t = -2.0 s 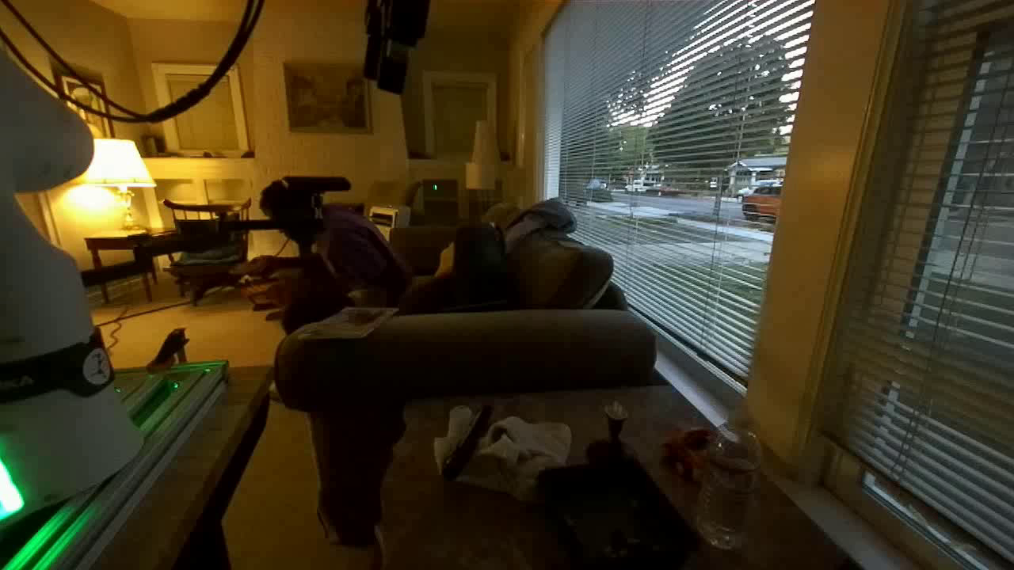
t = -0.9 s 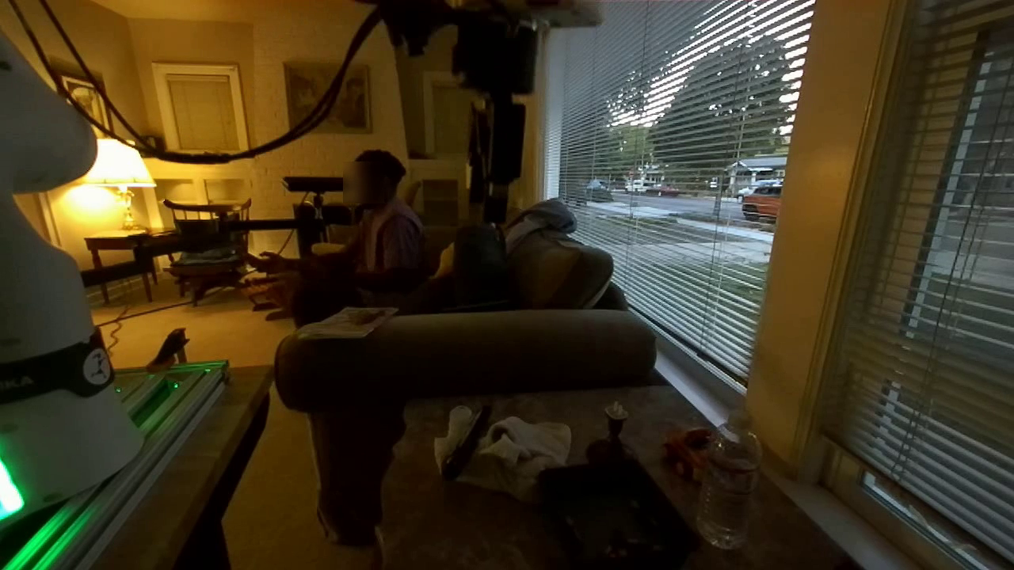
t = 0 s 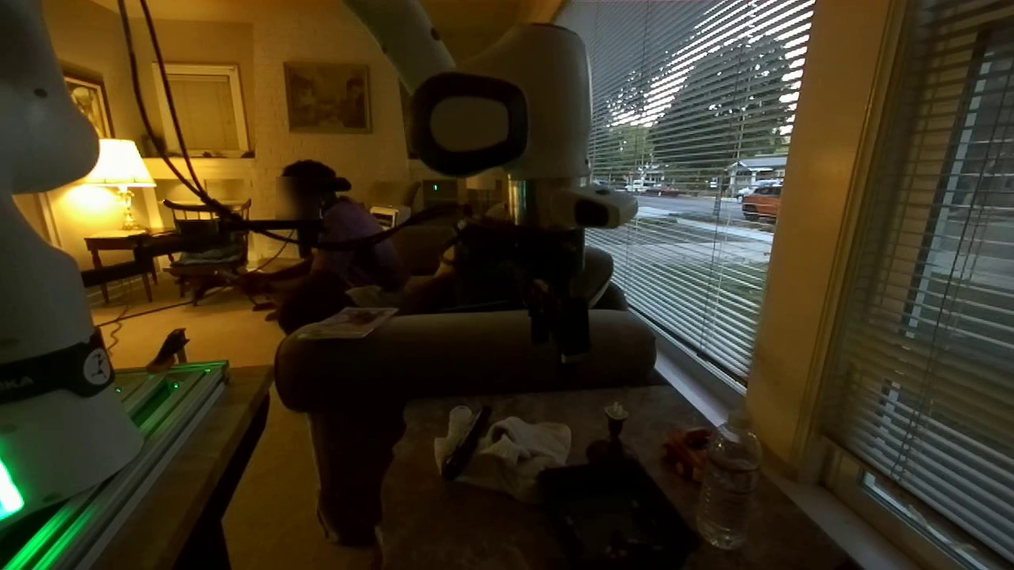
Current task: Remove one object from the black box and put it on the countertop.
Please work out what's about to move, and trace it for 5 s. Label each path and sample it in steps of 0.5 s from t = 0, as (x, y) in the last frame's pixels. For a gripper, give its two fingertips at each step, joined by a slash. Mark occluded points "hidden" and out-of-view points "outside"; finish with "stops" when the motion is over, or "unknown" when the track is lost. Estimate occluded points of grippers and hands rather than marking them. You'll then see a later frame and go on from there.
gripper: (567, 377)/(542, 345) (590, 424)/(560, 386) (593, 427)/(563, 388) (594, 451)/(565, 411) (616, 484)/(587, 442) (636, 511)/(605, 466) (647, 518)/(615, 474) (649, 521)/(618, 477) (655, 533)/(625, 489) (658, 534)/(632, 497) (656, 528)/(636, 500)

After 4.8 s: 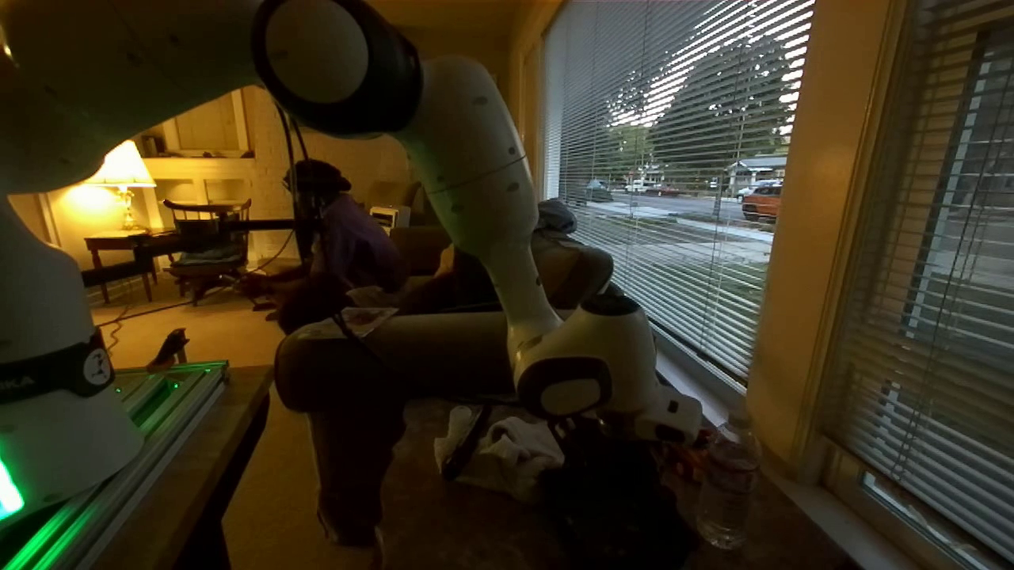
small dark object: hidden hidden hidden hidden (644, 494) (628, 452) (614, 412) (603, 384) (591, 371) (583, 375) (582, 385)
gripper: (656, 528)/(637, 500) (653, 533)/(630, 501) (653, 531)/(634, 505) (655, 527)/(636, 502) (655, 500)/(635, 479) (634, 456)/(615, 438) (614, 420)/(595, 405) (611, 391)/(590, 379) (604, 368)/(580, 361) (587, 376)/(562, 369) (586, 382)/(561, 375)

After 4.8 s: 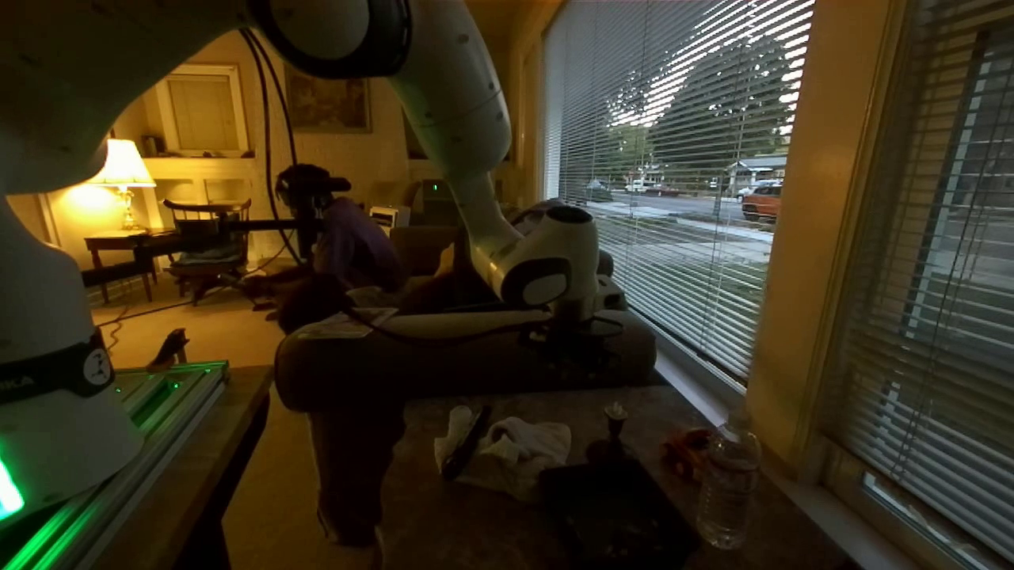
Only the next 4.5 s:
small dark object: (581, 382) (583, 390) (585, 399) (589, 409) (593, 420) (595, 430) (596, 439) stops
gripper: (585, 382)/(561, 376) (588, 388)/(563, 382) (597, 400)/(571, 398) (600, 408)/(575, 410) (605, 415)/(582, 422) (608, 420)/(585, 429) (610, 424)/(588, 432) (612, 423)/(587, 433) (618, 421)/(581, 436) (625, 394)/(586, 406)

